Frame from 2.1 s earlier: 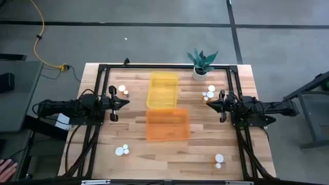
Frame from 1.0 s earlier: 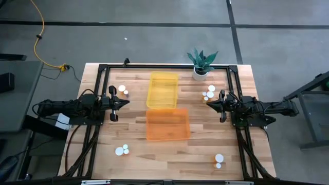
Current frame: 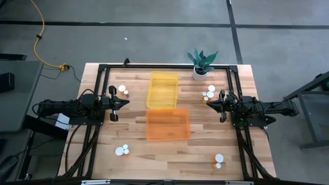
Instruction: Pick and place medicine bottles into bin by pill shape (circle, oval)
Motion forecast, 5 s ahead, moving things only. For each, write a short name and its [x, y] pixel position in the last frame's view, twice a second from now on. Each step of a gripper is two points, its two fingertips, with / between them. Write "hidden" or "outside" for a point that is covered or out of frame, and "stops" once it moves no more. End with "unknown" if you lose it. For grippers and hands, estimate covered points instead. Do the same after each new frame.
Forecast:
robot's left gripper: [130, 102]/[130, 102] [130, 102]/[130, 102] [130, 102]/[130, 102] [130, 102]/[130, 102] [126, 90]/[126, 91] [120, 79]/[125, 84] [119, 82]/[127, 86] [119, 86]/[127, 90] stops

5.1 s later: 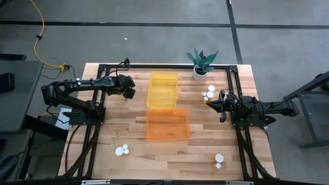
robot's left gripper: [119, 87]/[126, 90] [120, 86]/[125, 89] [134, 70]/[139, 74] [154, 75]/[157, 80] [156, 76]/[159, 81] [155, 75]/[159, 79] [155, 75]/[160, 80] [154, 64]/[160, 71] [153, 76]/[157, 86] [140, 88]/[141, 99] [140, 87]/[141, 97]
robot's right gripper: [206, 104]/[206, 104] [206, 104]/[206, 104] [206, 104]/[206, 104] [206, 104]/[206, 104] [206, 104]/[206, 104] [206, 104]/[206, 104] [206, 104]/[206, 104] [206, 104]/[206, 104] [206, 104]/[206, 104] [206, 104]/[206, 104] [212, 94]/[212, 94]

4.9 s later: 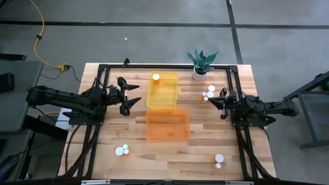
robot's right gripper: [209, 98]/[209, 98] [209, 84]/[210, 83] [210, 82]/[218, 81] [208, 85]/[217, 86] [207, 88]/[216, 88] [209, 87]/[214, 87] [201, 80]/[206, 79] [172, 89]/[176, 85] [162, 81]/[167, 78] [164, 82]/[168, 79] [164, 82]/[169, 80]

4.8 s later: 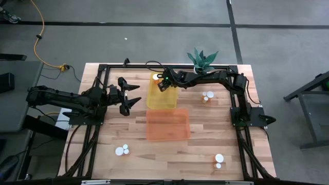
robot's right gripper: [164, 82]/[169, 79] [164, 82]/[169, 80] [164, 82]/[169, 80] [166, 80]/[171, 77] [166, 80]/[171, 77] [165, 77]/[171, 73] [175, 88]/[179, 82] [187, 84]/[192, 78] [186, 88]/[190, 82] [204, 89]/[212, 87] [206, 92]/[214, 92]

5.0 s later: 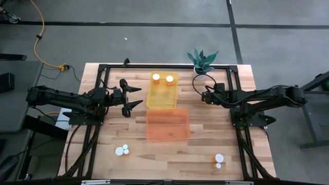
robot's right gripper: [206, 92]/[214, 92] [207, 94]/[215, 94] [209, 92]/[217, 92] [210, 89]/[218, 90] [209, 90]/[216, 90] [209, 92]/[216, 92] [210, 91]/[216, 91] [200, 81]/[206, 79] [172, 89]/[177, 85] [161, 88]/[165, 84] [160, 85]/[165, 82]

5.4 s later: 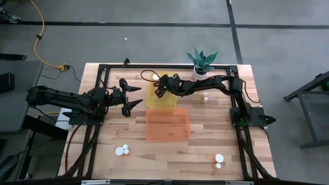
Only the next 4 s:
robot's left gripper: [141, 89]/[143, 99] [141, 89]/[143, 100] [141, 90]/[142, 100] [141, 90]/[142, 100] [122, 84]/[130, 88] [121, 89]/[129, 94] [122, 93]/[129, 97] [124, 94]/[127, 96] [133, 82]/[136, 84]
robot's right gripper: [160, 85]/[165, 82] [158, 86]/[163, 79] [170, 95]/[174, 87] [177, 98]/[179, 88] stops

